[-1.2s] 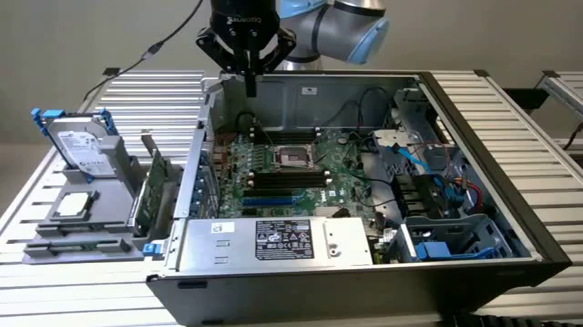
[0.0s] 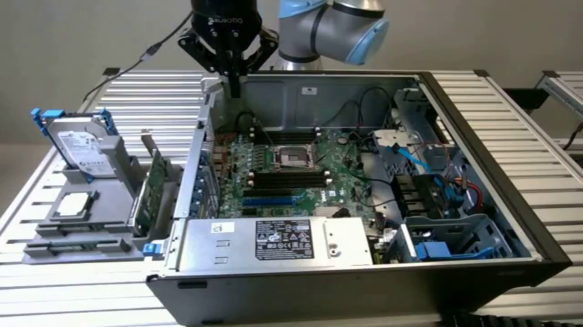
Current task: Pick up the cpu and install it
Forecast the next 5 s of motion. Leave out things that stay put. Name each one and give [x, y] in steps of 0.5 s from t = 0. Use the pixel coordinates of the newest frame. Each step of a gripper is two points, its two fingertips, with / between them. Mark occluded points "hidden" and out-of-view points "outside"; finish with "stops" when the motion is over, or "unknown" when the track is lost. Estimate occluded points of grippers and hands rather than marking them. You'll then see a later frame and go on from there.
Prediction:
gripper: [237, 96]/[236, 96] [222, 97]/[221, 97] [206, 99]/[205, 99] [190, 102]/[190, 102] [174, 106]/[174, 106] [158, 110]/[158, 110] [142, 115]/[142, 115] [126, 119]/[125, 119] [110, 124]/[109, 124] [96, 128]/[95, 128] [81, 132]/[81, 132]

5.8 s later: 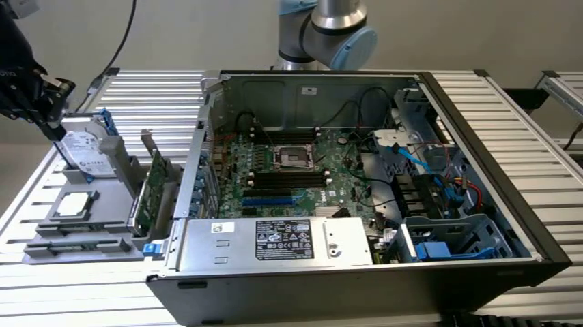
gripper: [59, 139]/[59, 139] [47, 141]/[47, 141] [47, 142]/[47, 142] [47, 142]/[47, 141] [47, 141]/[47, 141] [47, 142]/[46, 142] [46, 142]/[46, 142] [46, 142]/[45, 142] stops

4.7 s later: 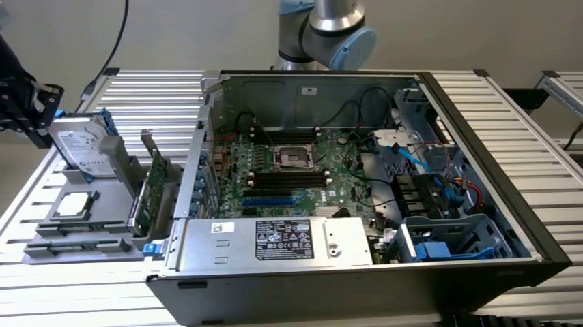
gripper: [47, 146]/[47, 146] [46, 147]/[46, 147] [47, 146]/[32, 147] [49, 146]/[18, 146] [53, 148]/[17, 146] [55, 151]/[20, 149] [55, 158]/[20, 155] [56, 163]/[21, 161] [58, 168]/[23, 166] [61, 172]/[26, 171] [64, 175]/[29, 175]

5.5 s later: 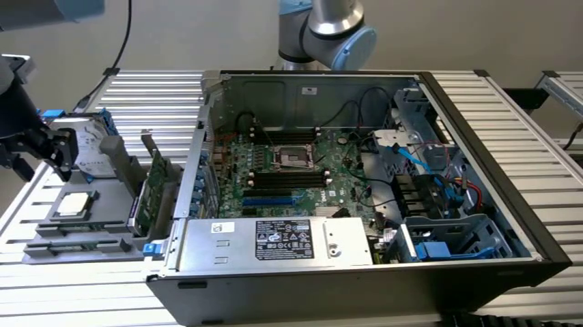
gripper: [66, 179]/[32, 179] [69, 182]/[35, 183] [72, 186]/[39, 187] [76, 189]/[42, 190] [81, 192]/[44, 193] [83, 195]/[47, 196] [85, 198]/[50, 198] [87, 200]/[53, 200] [89, 200]/[55, 201] stops

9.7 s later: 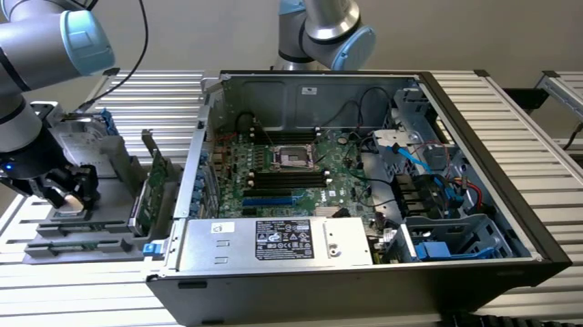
square silver CPU: [73, 203] [73, 203] [72, 201] [70, 198] [68, 194] [64, 189] [59, 183] [53, 174] [46, 166] [40, 158] [36, 149]
gripper: [89, 206]/[63, 206] [89, 206]/[63, 206] [88, 205]/[62, 205] [86, 202]/[60, 202] [84, 197]/[57, 197] [81, 192]/[54, 192] [77, 186]/[49, 186] [71, 178]/[43, 178] [64, 169]/[35, 169] [59, 160]/[28, 159] [57, 150]/[24, 150]

